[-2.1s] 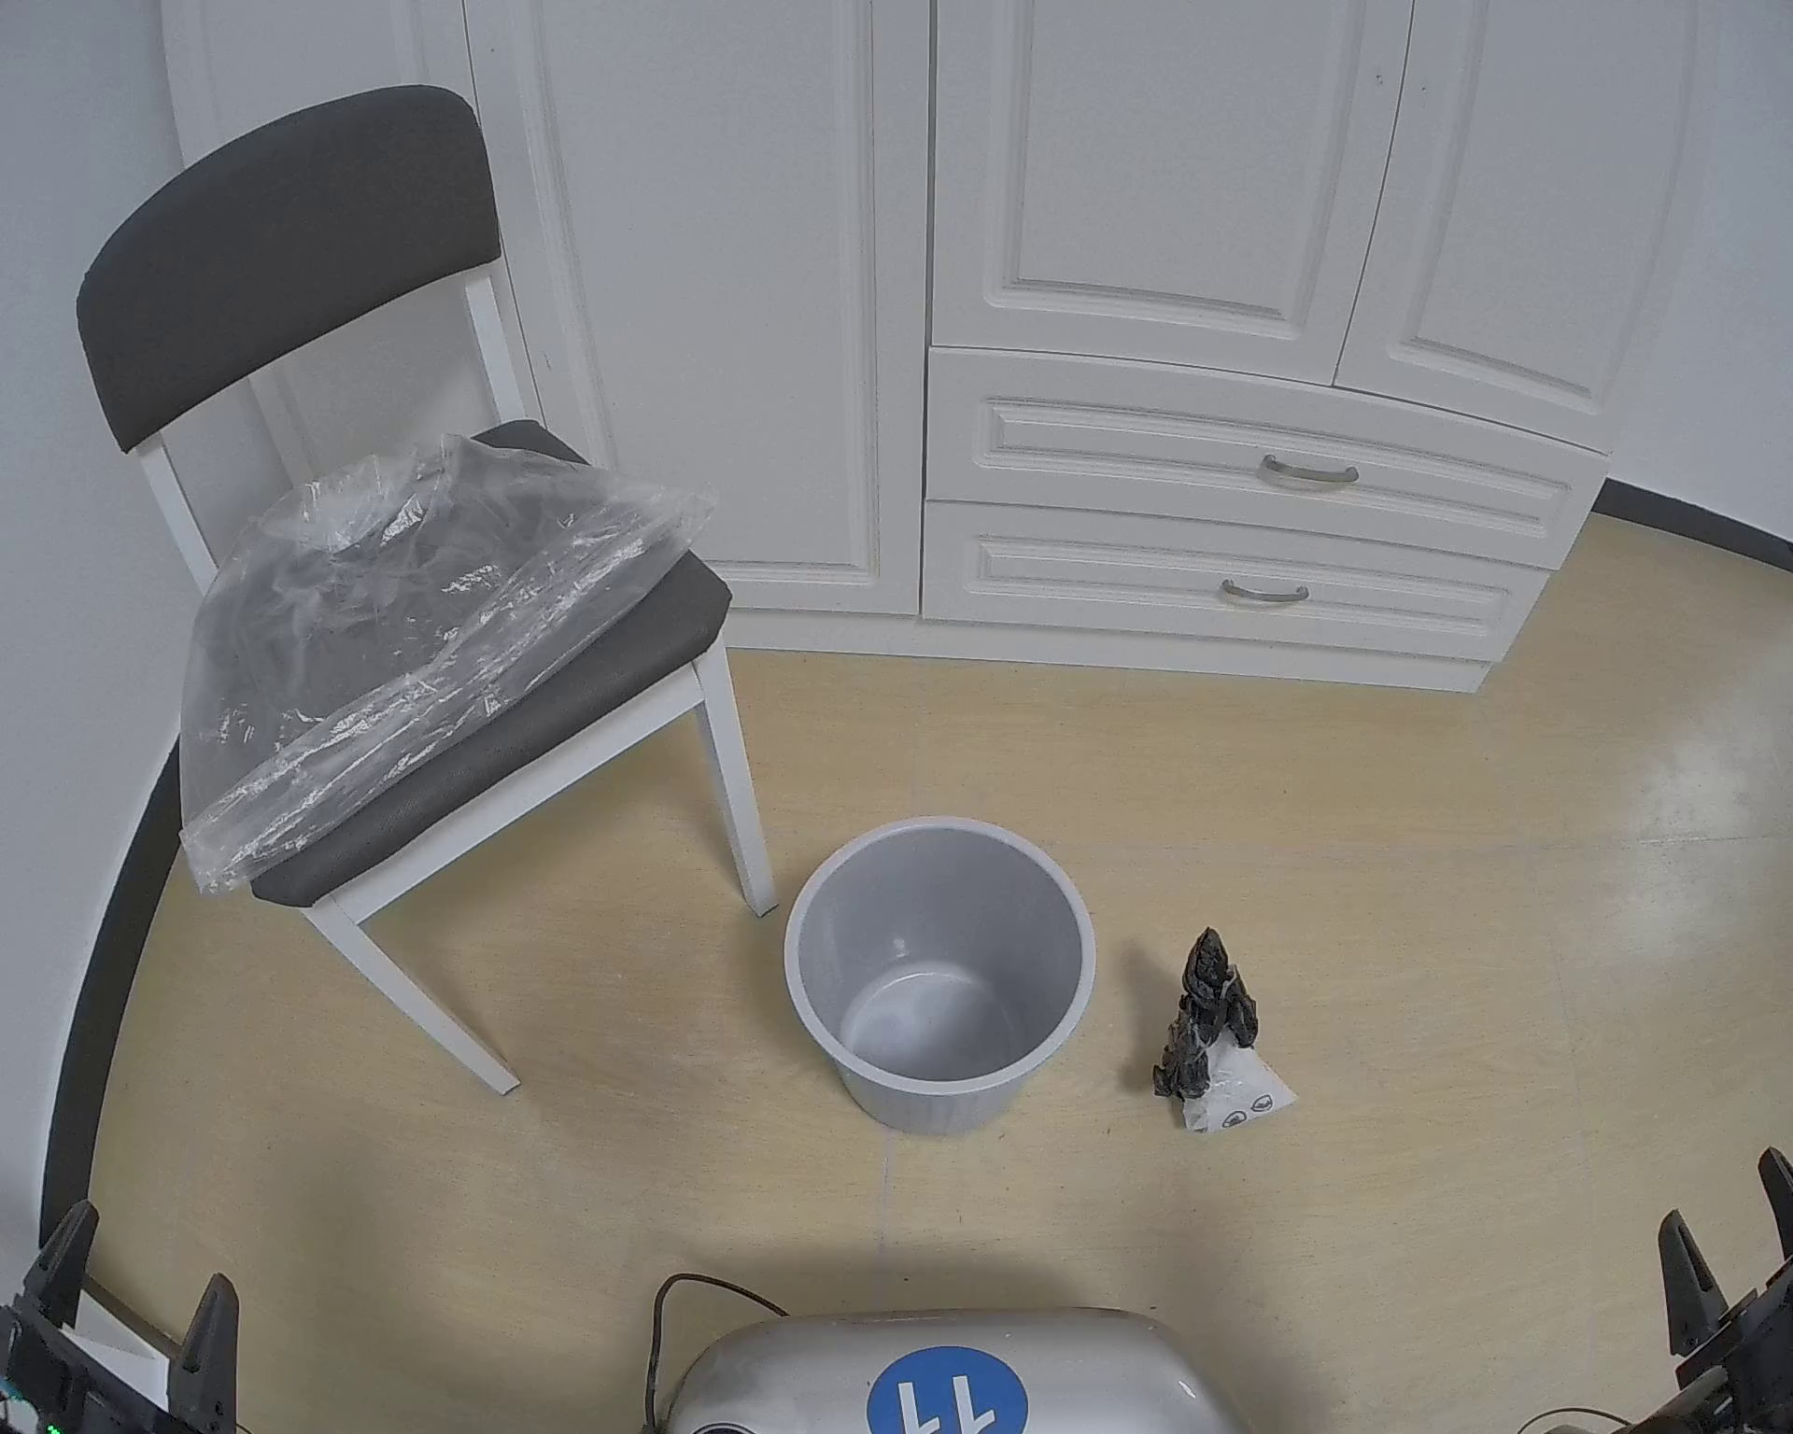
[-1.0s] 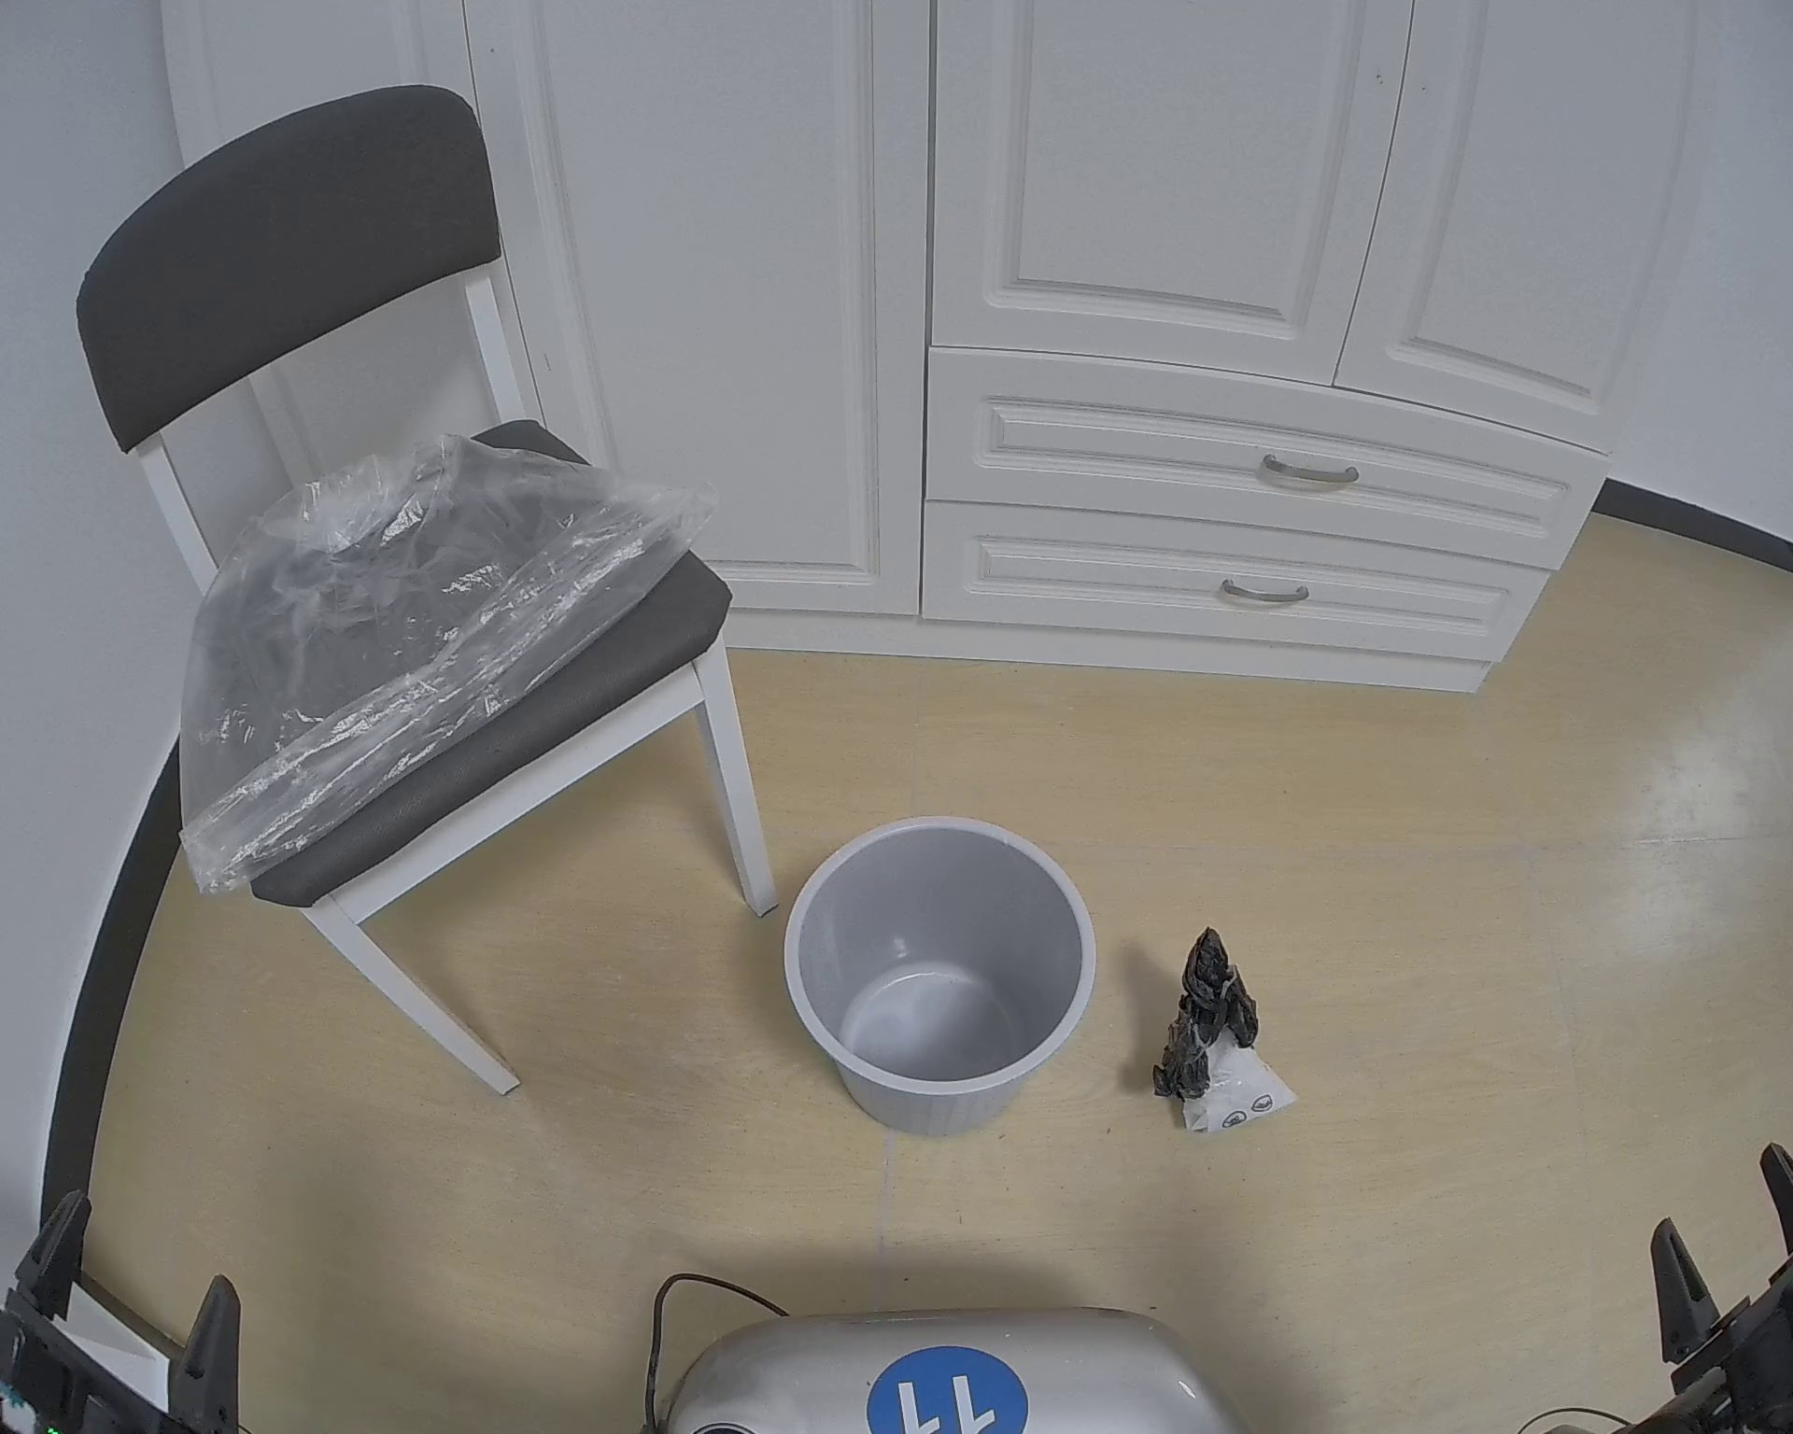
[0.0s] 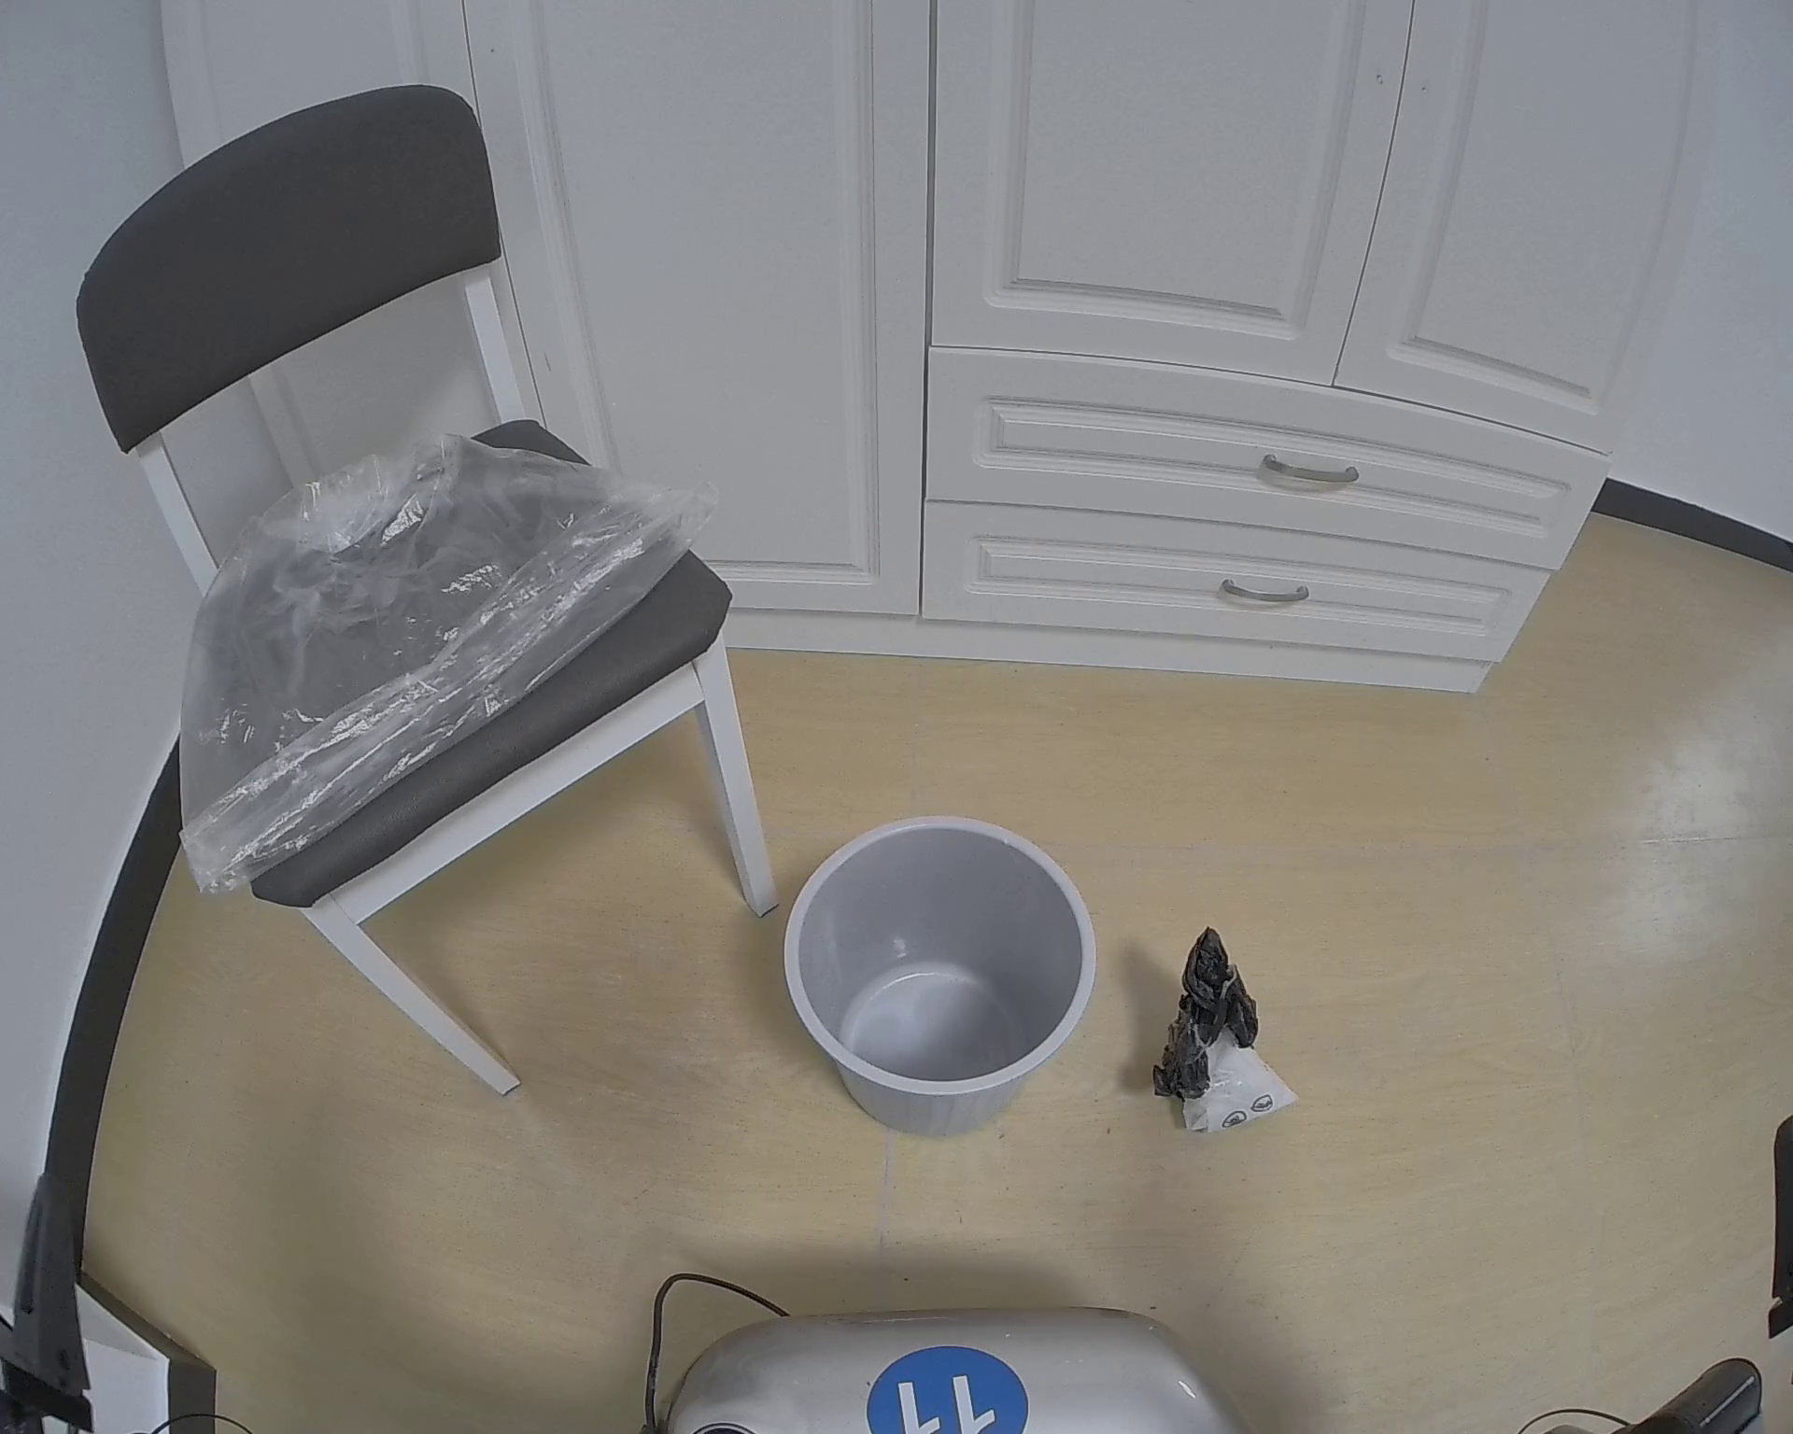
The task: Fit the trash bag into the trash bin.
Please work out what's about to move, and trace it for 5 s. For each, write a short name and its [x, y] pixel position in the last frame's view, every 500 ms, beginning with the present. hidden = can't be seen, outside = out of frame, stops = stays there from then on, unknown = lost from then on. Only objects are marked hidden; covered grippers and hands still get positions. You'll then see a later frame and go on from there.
robot's left gripper: outside outside [36, 855] [103, 831] [156, 846] [162, 837] [157, 846] [160, 858] [148, 827] [138, 756] [174, 807]
robot's right gripper: outside outside [1734, 763] [1685, 794] [1657, 816] [1641, 832] [1648, 822] [1663, 803] [1674, 788] [1680, 775] [1684, 768]

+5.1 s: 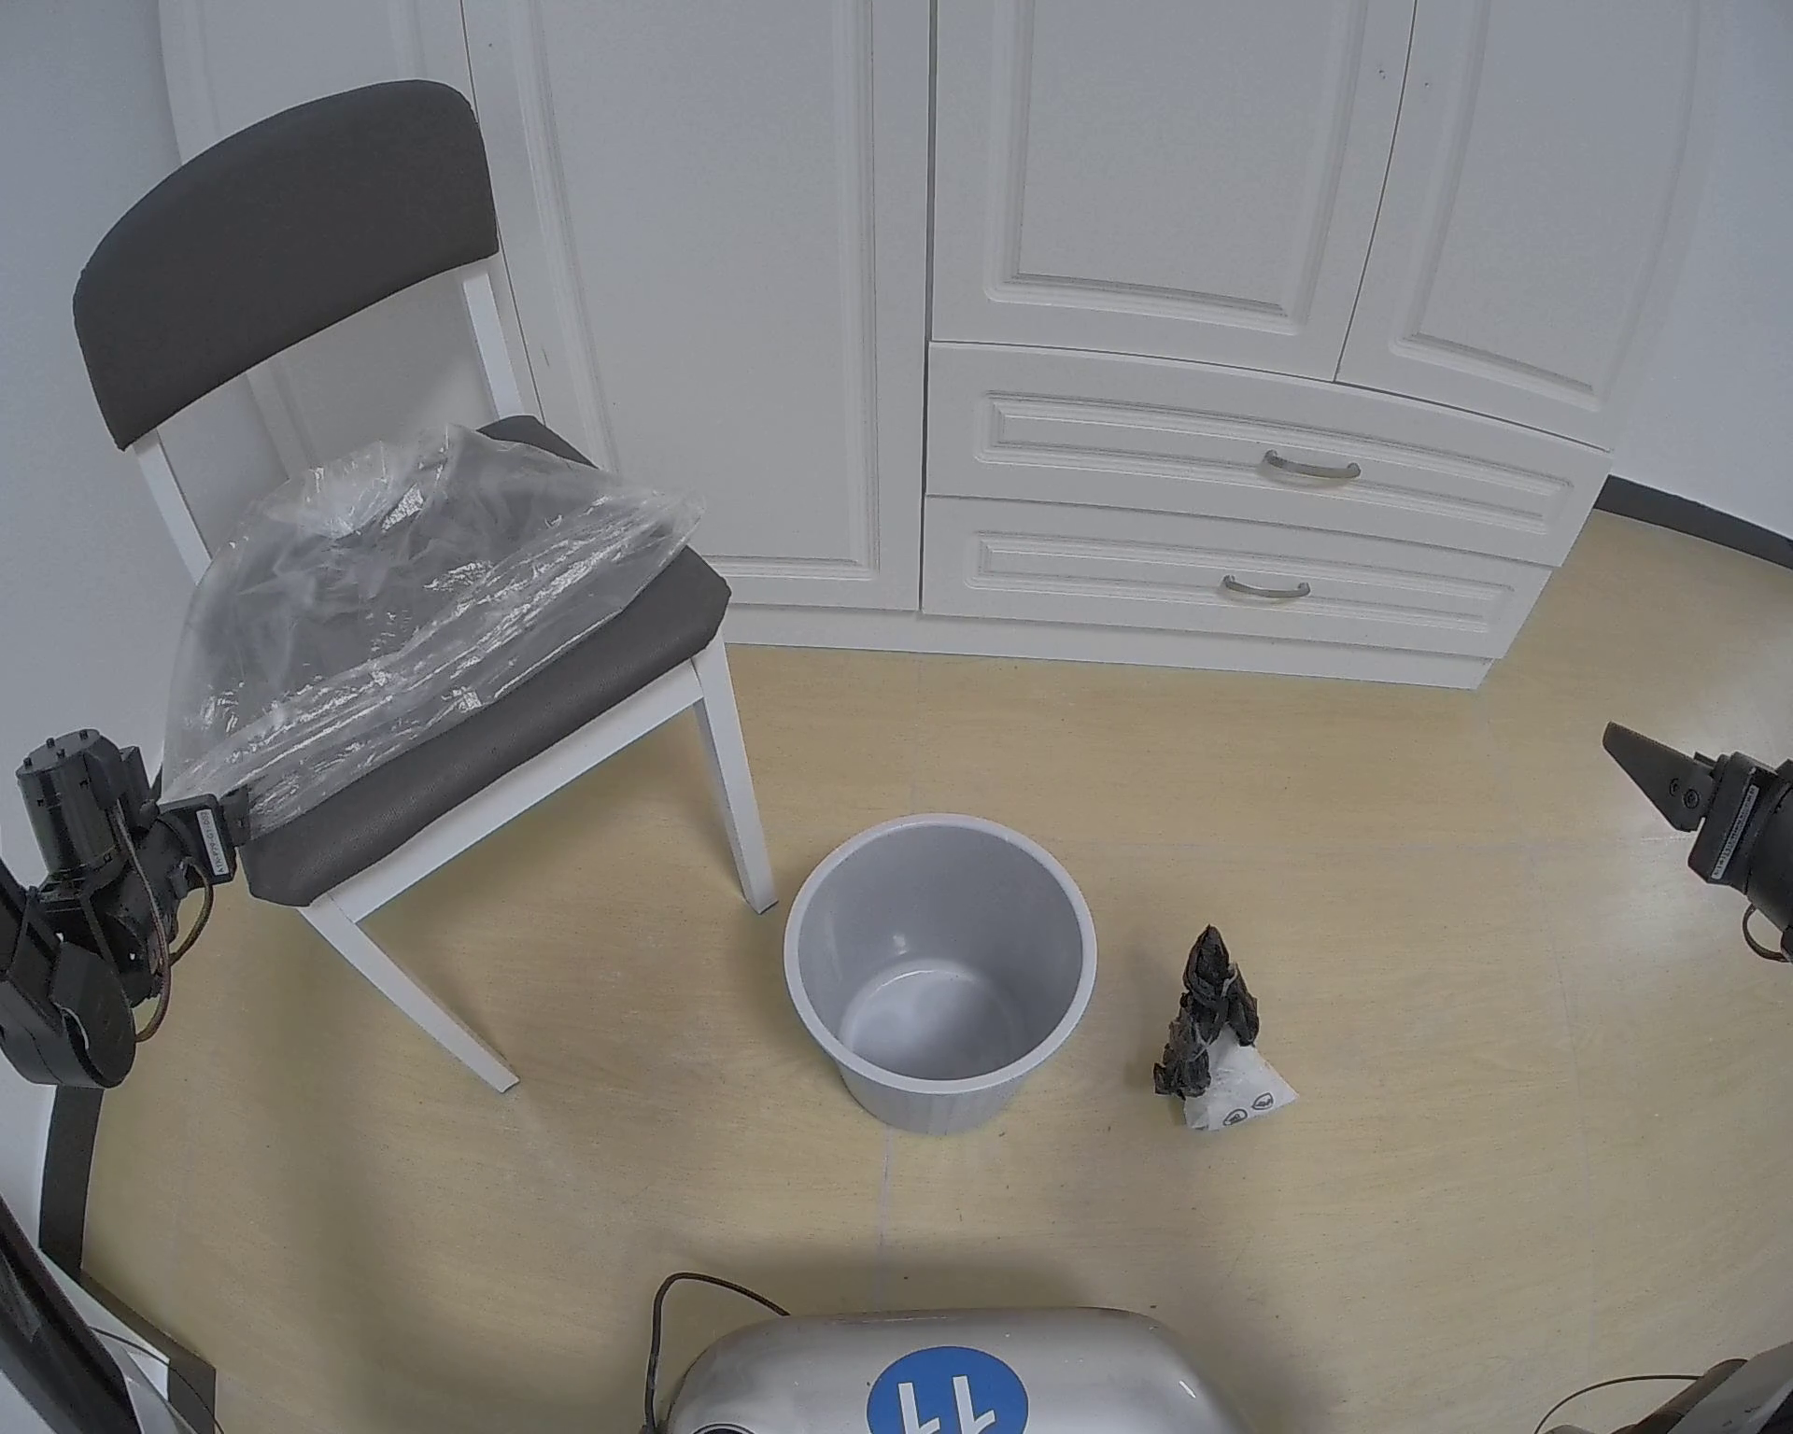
clear plastic trash bag: [403, 616] [406, 615] [408, 614] [441, 605] [487, 605] [519, 620] [525, 623] [532, 627] [574, 645] [672, 675] [744, 771]
robot's left gripper: [173, 812] [177, 794] [184, 776] [222, 716] [275, 650] [282, 612] [277, 601] [297, 600] [375, 583] [437, 518] [455, 507]
robot's right gripper: [1685, 767] [1685, 766] [1686, 766] [1686, 767] [1679, 771] [1670, 778] [1628, 814] [1611, 832] [1526, 873] [1380, 994] [1336, 1029]

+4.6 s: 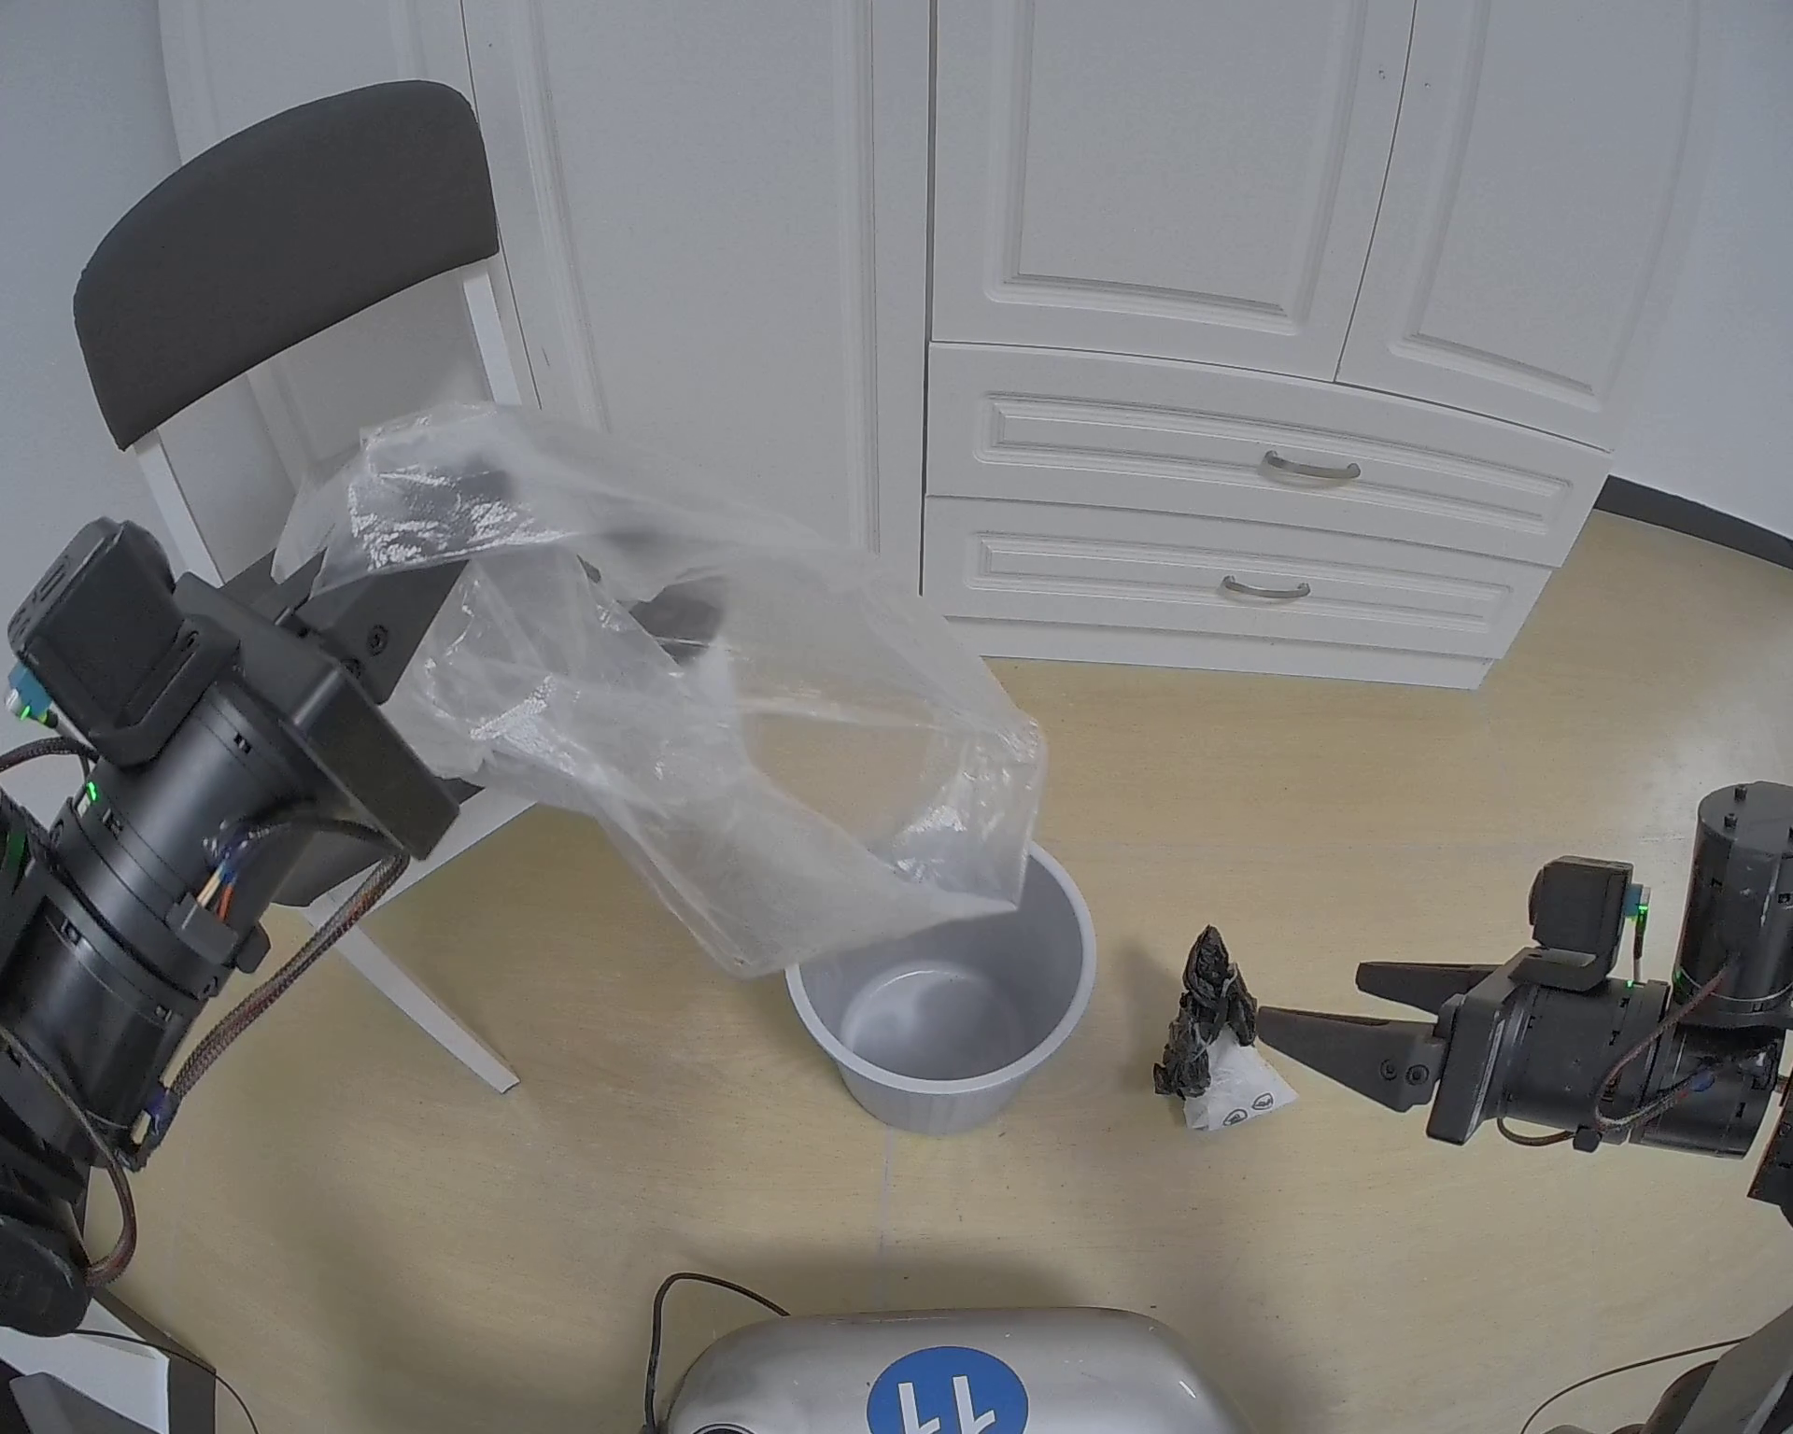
clear plastic trash bag: [692, 697] [756, 790] [805, 807] [857, 836] [907, 922] [928, 1026] [924, 1062] [919, 1098] [916, 1132] [916, 1123] [913, 1103]
robot's left gripper: [436, 518] [464, 499] [491, 395] [519, 507] [528, 953] [531, 1061] [554, 1037] [508, 1089] [525, 1121] [508, 1127] [480, 1117]
robot's right gripper: [1366, 1005] [1323, 1041] [1274, 1049] [1293, 980] [1330, 868] [1291, 920] [1314, 1007] [1340, 1060] [1318, 1105] [1332, 1108] [1349, 1102]

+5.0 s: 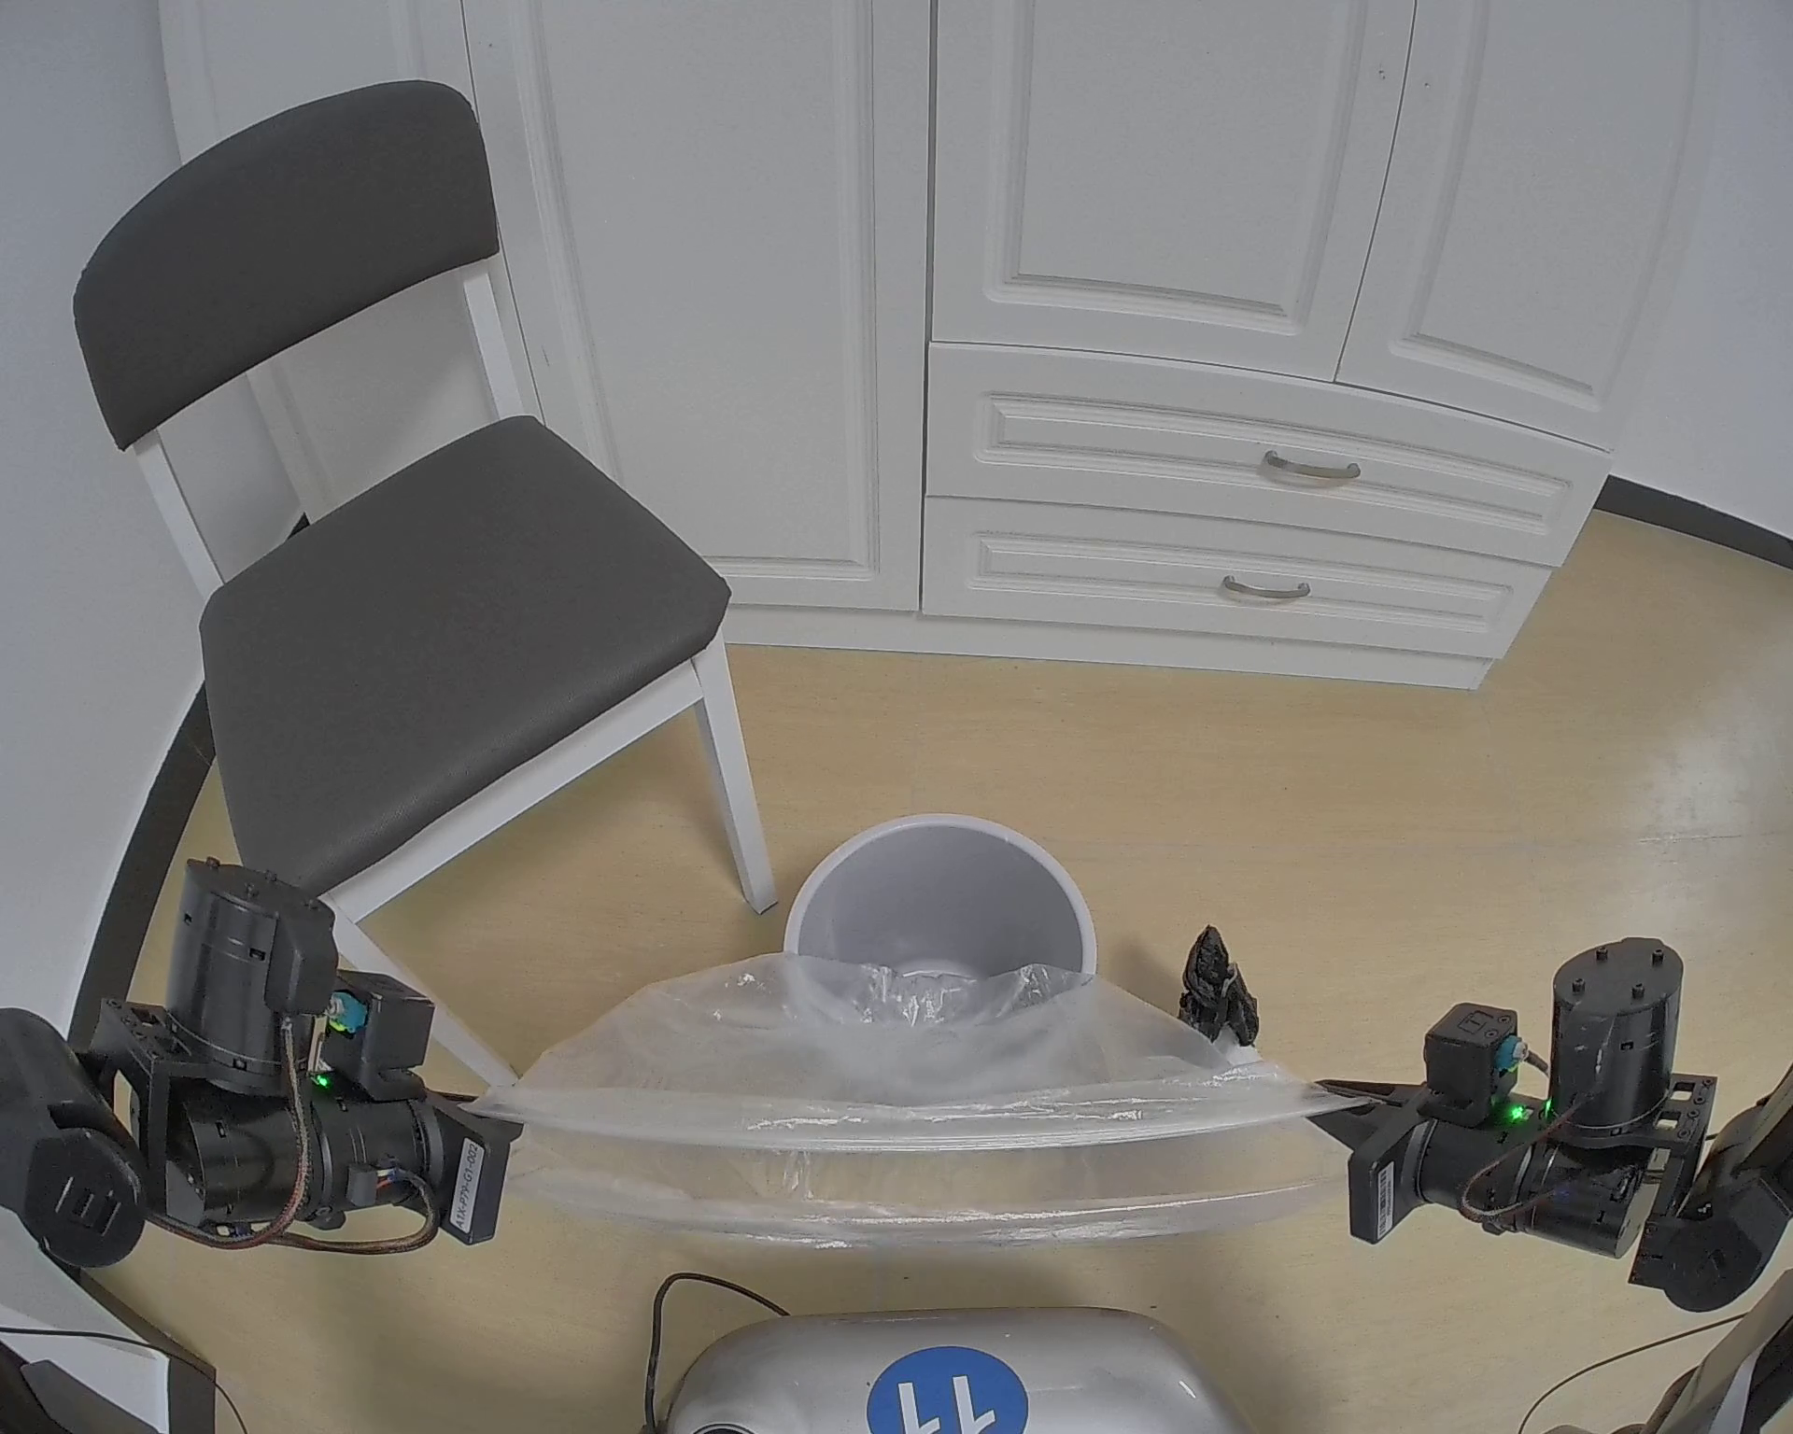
clear plastic trash bag: [913, 1103] [924, 1088] [940, 1087] [963, 1125] [954, 1082] [981, 1059] [982, 1031] [983, 1003] [988, 1002] [995, 1008] [998, 1013]
robot's left gripper: [480, 1117] [495, 1067] [606, 990] [783, 1018] [873, 927] [987, 928] [1000, 827] [885, 846] [844, 844] [936, 863] [955, 895]
robot's right gripper: [1349, 1102] [1353, 1064] [1281, 973] [1164, 1031] [1053, 1014] [1148, 955] [1205, 875] [1111, 880] [994, 947] [1070, 911] [1133, 869]

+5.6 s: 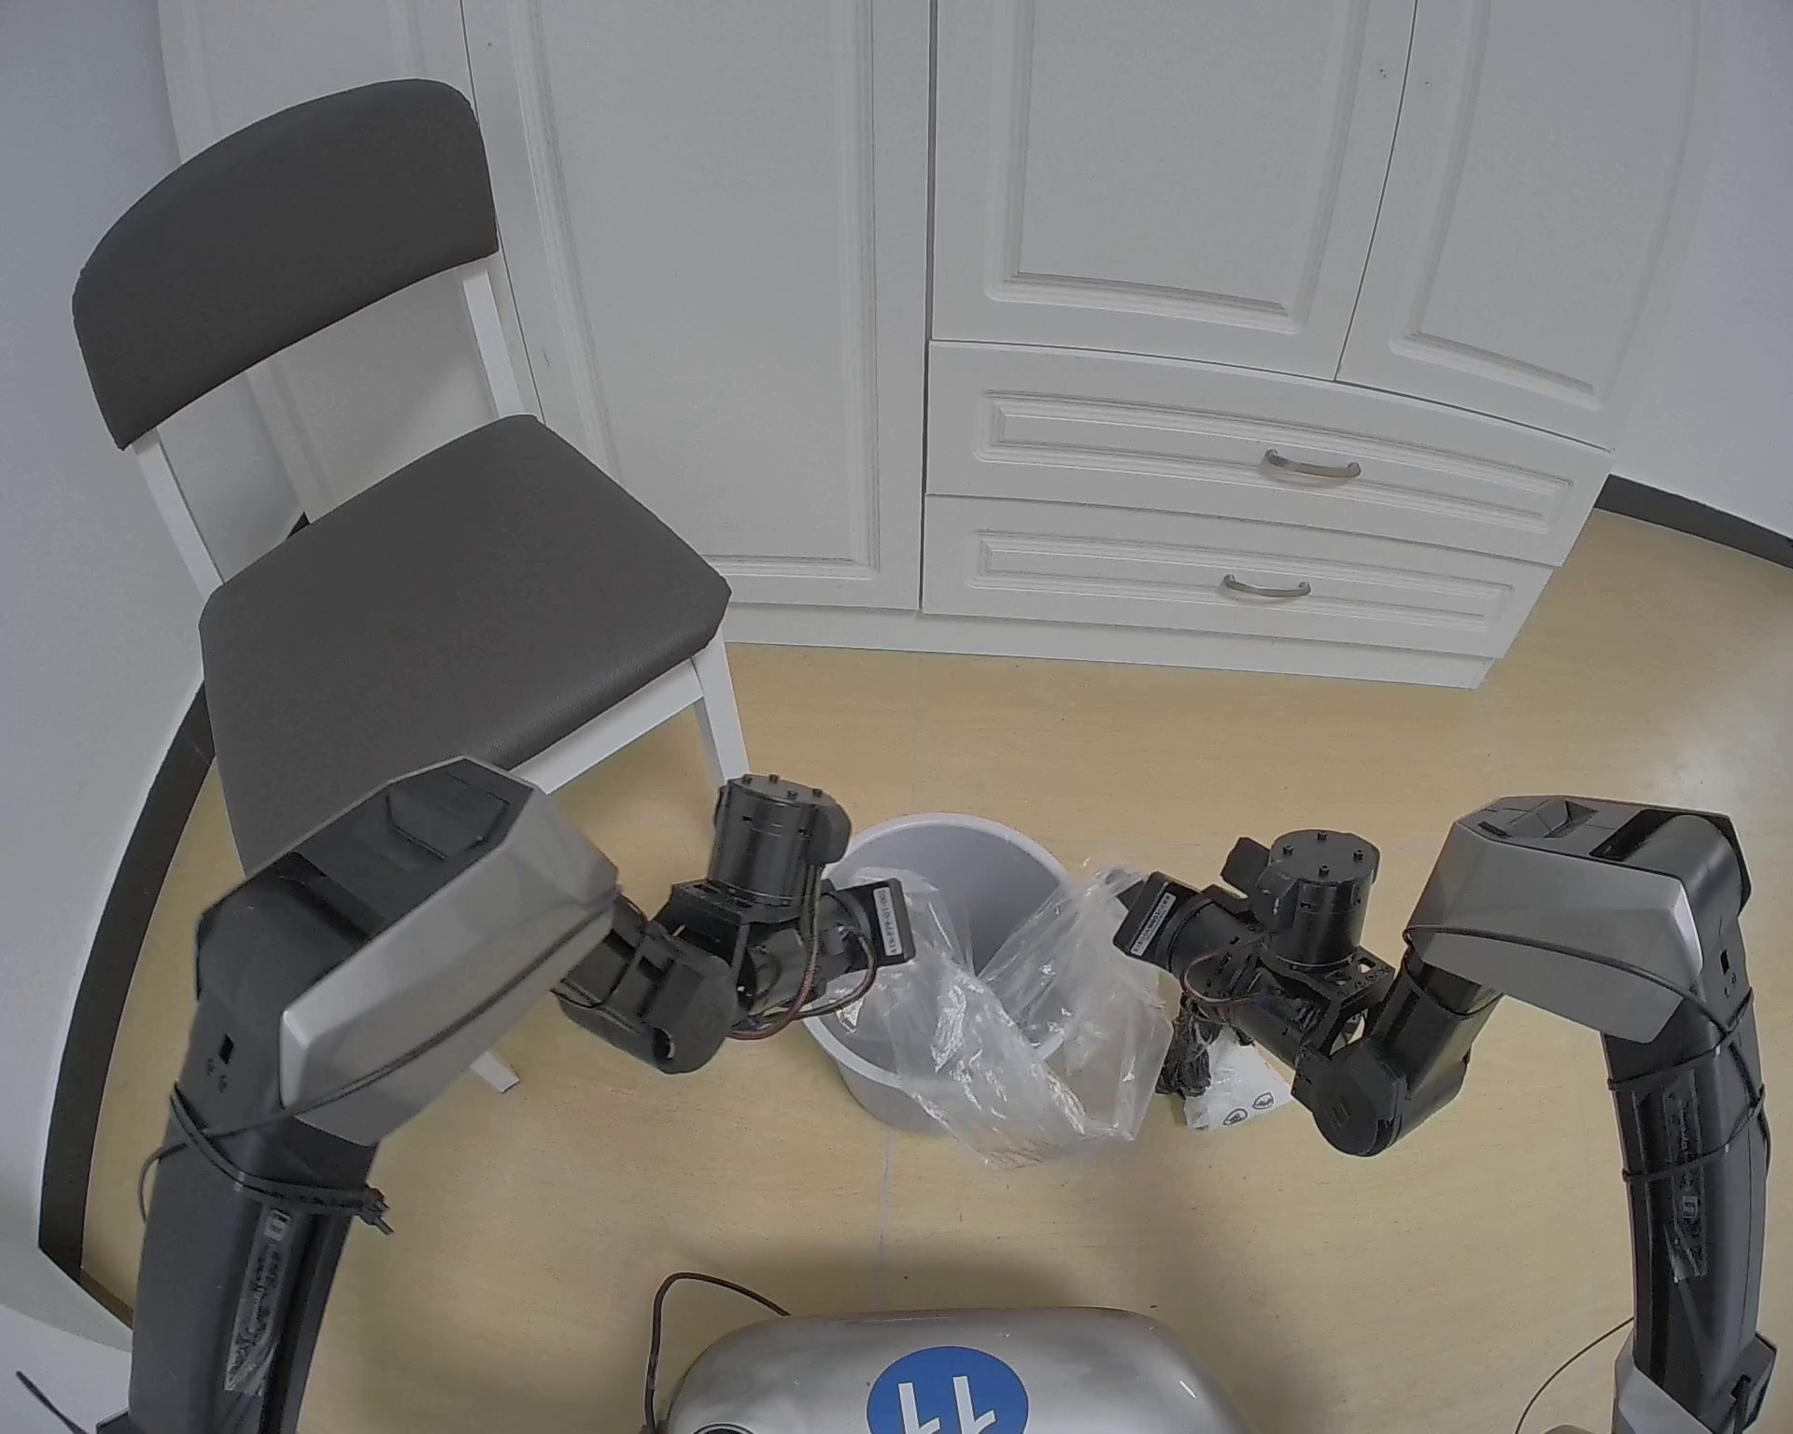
clear plastic trash bag: [1003, 1019] [984, 1028] [972, 1050] [967, 1048] [969, 1025] [972, 1024] [975, 1022] [981, 1004] [974, 1041] [965, 1048] [966, 1054]
robot's left gripper: [869, 914] [734, 934] [740, 976] [714, 970] [684, 965] [690, 989] [701, 926] [732, 904] [699, 979] [672, 1004] [668, 1024]
robot's right gripper: [1134, 890] [1189, 950] [1199, 1020] [1207, 1019] [1241, 999] [1227, 1028] [1230, 1002] [1240, 969] [1236, 1032] [1248, 1043] [1253, 1054]

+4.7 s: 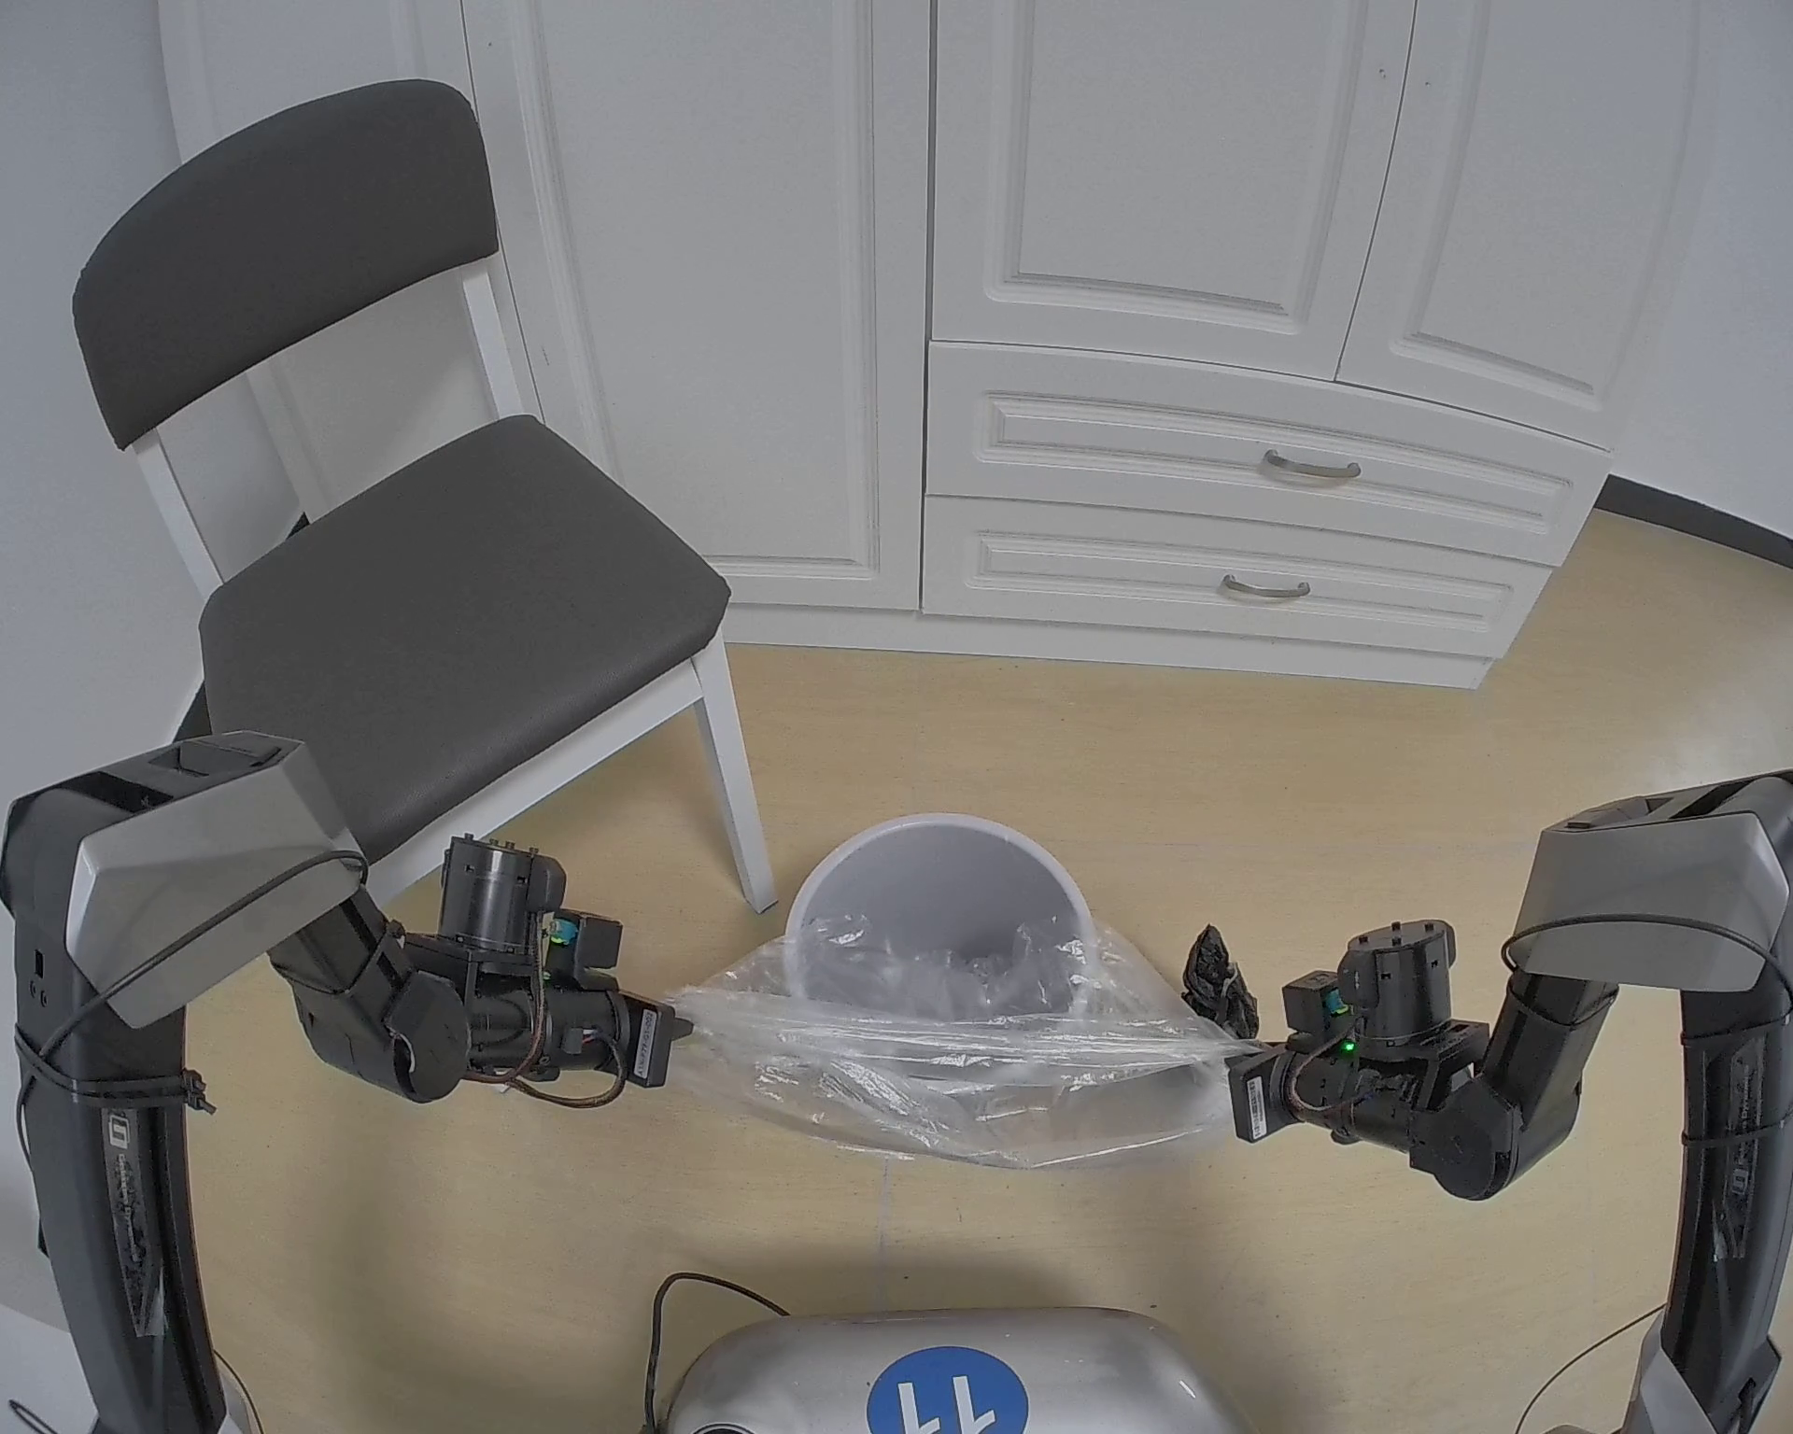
clear plastic trash bag: [961, 1048] [969, 1059] [974, 1072] [985, 1064] [993, 1060] [997, 1064] [1005, 1065] [1005, 1068] [1016, 1052] [1028, 1028] [1028, 1019]
robot's left gripper: [667, 1021] [675, 1026] [682, 1010] [679, 1000] [683, 1006] [692, 1014] [689, 1021] [689, 1019] [654, 1036] [636, 1034] [621, 1028]
robot's right gripper: [1251, 1059] [1256, 1057] [1276, 1039] [1304, 999] [1314, 999] [1315, 987] [1297, 969] [1287, 1010] [1351, 996] [1411, 968] [1443, 952]

